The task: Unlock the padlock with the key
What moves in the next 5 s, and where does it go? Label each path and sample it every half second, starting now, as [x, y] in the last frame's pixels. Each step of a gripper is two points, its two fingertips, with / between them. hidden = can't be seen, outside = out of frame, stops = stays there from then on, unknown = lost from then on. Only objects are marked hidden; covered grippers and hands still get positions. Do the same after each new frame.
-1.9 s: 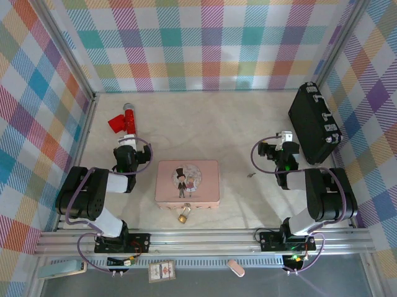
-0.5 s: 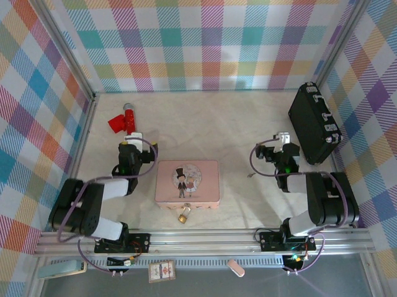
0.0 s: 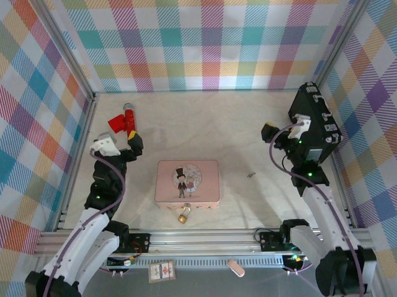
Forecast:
small metal key: [251, 175] [251, 175] [251, 175] [251, 175] hidden hidden hidden hidden [230, 149] [223, 149] [222, 152]
robot's left gripper: [109, 139]/[132, 132] [117, 157]/[136, 145] [144, 160]/[166, 158] [146, 161]/[168, 162] [146, 161]/[169, 161] [147, 161]/[169, 161] [147, 161]/[169, 162] [150, 161]/[171, 162] [187, 157]/[199, 165] [212, 156]/[218, 167] [220, 153]/[223, 163]
robot's right gripper: [268, 124]/[288, 127] [269, 139]/[287, 146] [250, 169]/[266, 178] [243, 167]/[256, 172] [244, 173]/[253, 175] [246, 174]/[249, 174] [250, 175]/[250, 175] [243, 160]/[244, 160] [231, 145]/[232, 145] [224, 147]/[224, 147] [223, 149]/[224, 150]

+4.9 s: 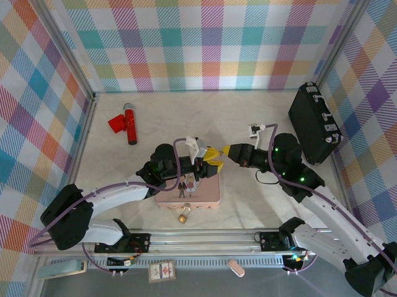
robot's left gripper: [220, 154]/[223, 163] [221, 155]/[223, 161] [223, 160]/[223, 160] [220, 157]/[220, 157] [205, 164]/[205, 165] [211, 175]/[211, 175] [214, 181]/[214, 181] [214, 181]/[214, 182] [214, 181]/[214, 181] [214, 180]/[214, 180] [215, 177]/[214, 181]
robot's right gripper: [223, 149]/[224, 149] [222, 152]/[223, 152] [224, 152]/[225, 152] [229, 158]/[237, 157] [229, 169]/[237, 164] [223, 183]/[226, 175] [220, 182]/[221, 177] [219, 180]/[220, 178] [219, 181]/[220, 178] [219, 181]/[220, 179] [221, 178]/[221, 178]

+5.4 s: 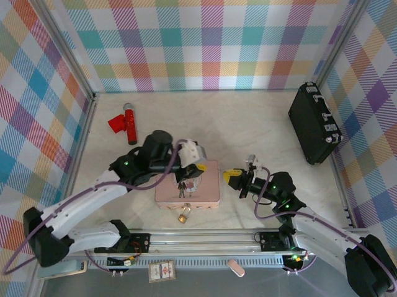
small metal key: [224, 172] [223, 168] [222, 165] [222, 164] [222, 161] [222, 161] [221, 165] [218, 170] [216, 175] stops
robot's left gripper: [204, 160]/[206, 167] [215, 156]/[216, 162] [219, 160]/[220, 164] [221, 159]/[221, 163] [219, 156]/[220, 163] [219, 155]/[221, 161] [220, 159]/[220, 159] [215, 153]/[215, 153] [213, 175]/[213, 175] stops
robot's right gripper: [224, 174]/[224, 173] [224, 169]/[224, 168] [222, 167]/[222, 167] [222, 166]/[222, 166] [223, 165]/[223, 164] [223, 164]/[224, 164] [224, 162]/[224, 162] [224, 169]/[228, 162] [217, 176]/[219, 171] [216, 179]/[217, 174] [213, 180]/[213, 176]

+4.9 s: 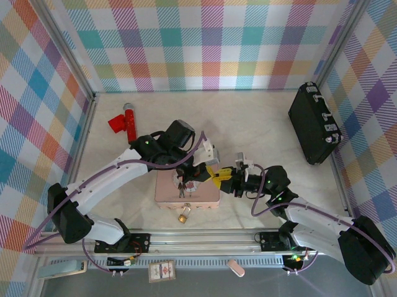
small metal key: [215, 176] [215, 175] [216, 171] [221, 170] [225, 169] [228, 169] [230, 168] [232, 169] [230, 170] [228, 171] [226, 170]
pink tin case: [187, 184] [187, 184] [187, 184] [187, 184] [187, 183] [189, 177] [191, 172] [195, 156] [198, 146] stops
brass padlock: [184, 216] [184, 216] [184, 216] [184, 216] [184, 216] [187, 209] [189, 203] [195, 187] [199, 175] stops
robot's left gripper: [213, 177]/[213, 177] [213, 177]/[213, 177] [211, 163]/[212, 168] [194, 154]/[199, 158] [167, 195]/[175, 198] [166, 207]/[176, 209] [184, 203]/[195, 205] [192, 177]/[202, 178] [191, 170]/[201, 172] [193, 177]/[202, 178] [197, 174]/[204, 174]
robot's right gripper: [213, 180]/[214, 176] [213, 178]/[213, 178] [218, 172]/[218, 172] [223, 172]/[223, 172] [227, 171]/[227, 171] [229, 169]/[229, 169] [232, 171]/[233, 171] [234, 171]/[235, 171] [233, 172]/[234, 172] [228, 172]/[228, 172] [228, 172]/[228, 172]

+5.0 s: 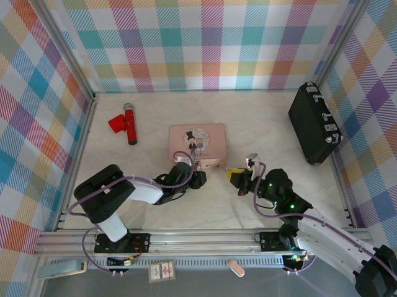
small metal key: [226, 170] [224, 173] [222, 178] [220, 182] [220, 181] [220, 179] [221, 178] [220, 177] [219, 175] stops
pink tin case: [198, 146] [198, 146] [198, 146] [198, 146] [199, 145] [200, 143] [201, 141] [202, 140] stops
brass padlock: [199, 174] [199, 172] [199, 171] [201, 170] [204, 169] [208, 168] [210, 168] [212, 166] [214, 165] stops
robot's left gripper: [197, 174]/[204, 174] [198, 173]/[202, 172] [200, 173]/[202, 173] [202, 173]/[203, 173] [205, 171]/[207, 171] [209, 168]/[210, 167] [211, 166]/[212, 166] [213, 165]/[214, 164] [214, 163]/[215, 162] stops
robot's right gripper: [228, 172]/[228, 172] [226, 174]/[226, 174] [225, 181]/[226, 181] [223, 182]/[223, 183] [218, 182]/[219, 182] [221, 178]/[221, 179] [223, 179]/[223, 179] [220, 177]/[220, 178] [220, 176]/[220, 177] stops

